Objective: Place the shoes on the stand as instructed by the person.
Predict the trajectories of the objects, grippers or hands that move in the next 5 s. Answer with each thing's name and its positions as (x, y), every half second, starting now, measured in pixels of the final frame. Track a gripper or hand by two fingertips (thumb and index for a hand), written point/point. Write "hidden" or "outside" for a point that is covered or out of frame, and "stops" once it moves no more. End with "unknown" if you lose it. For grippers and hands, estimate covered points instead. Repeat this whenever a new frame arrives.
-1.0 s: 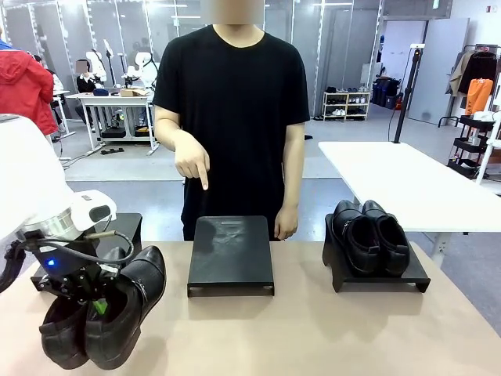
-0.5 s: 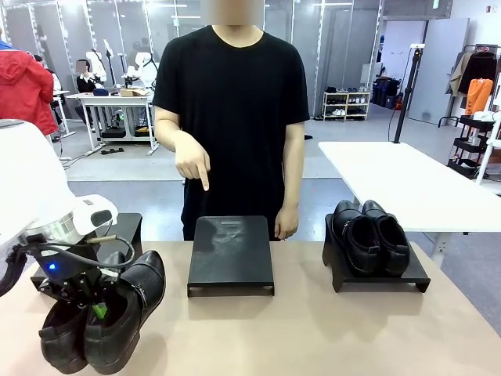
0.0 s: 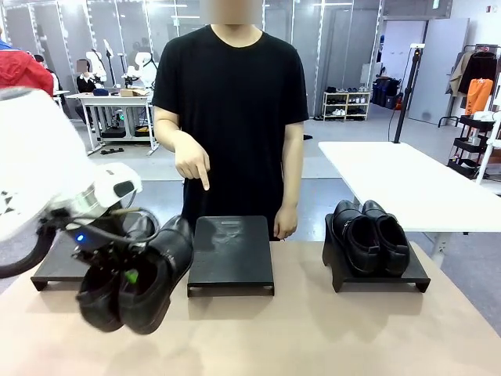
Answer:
black leather shoe: (114, 275) (153, 237) (182, 228) (202, 226) (210, 232) (212, 237) stops
black leather shoe: (155, 275) (189, 238) (218, 226) (239, 226) (244, 231) (245, 236) stops
human hand on the left: (208, 170)/(207, 190) (208, 168)/(207, 186) (208, 168)/(207, 186) (208, 168)/(207, 186) (208, 168)/(207, 187) (207, 168)/(206, 187) (207, 168)/(205, 187) (206, 168)/(204, 187) (203, 177)/(200, 194) (195, 204)/(190, 211) (204, 223)/(199, 229)
human hand on the right: (275, 235)/(280, 239) (274, 235)/(279, 239) (273, 234)/(279, 238) (275, 233)/(279, 237) (276, 233)/(280, 237) (276, 235)/(281, 238) (275, 235)/(281, 238) (274, 234)/(279, 237) (277, 234)/(282, 237) (285, 233)/(290, 237) (295, 237)/(301, 240)
robot's left gripper: (133, 280)/(129, 280) (171, 237)/(168, 237) (201, 225)/(198, 225) (222, 228)/(218, 228) (229, 232)/(226, 232) (231, 237)/(228, 237) (231, 240)/(228, 240) (243, 237)/(214, 238) (245, 230)/(213, 232) stops

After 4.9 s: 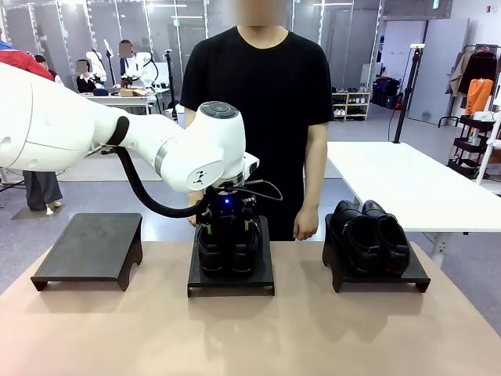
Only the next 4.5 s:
human hand on the left: (203, 222)/(198, 229) (210, 225)/(205, 231) (196, 234)/(193, 240) (184, 232)/(180, 240) (175, 233)/(171, 240) (172, 233)/(169, 241) (177, 233)/(174, 241) (181, 233)/(177, 241) stops
human hand on the right: (295, 237)/(301, 240) (296, 237)/(301, 240) (283, 237)/(288, 240) (268, 236)/(273, 241) (265, 235)/(270, 240) (263, 234)/(269, 240) (265, 235)/(271, 240) stops
robot's left gripper: (245, 227)/(212, 230) (245, 227)/(212, 230) (245, 227)/(212, 230) (225, 202)/(186, 209) (157, 208)/(121, 231) (75, 205)/(61, 243) outside outside stops

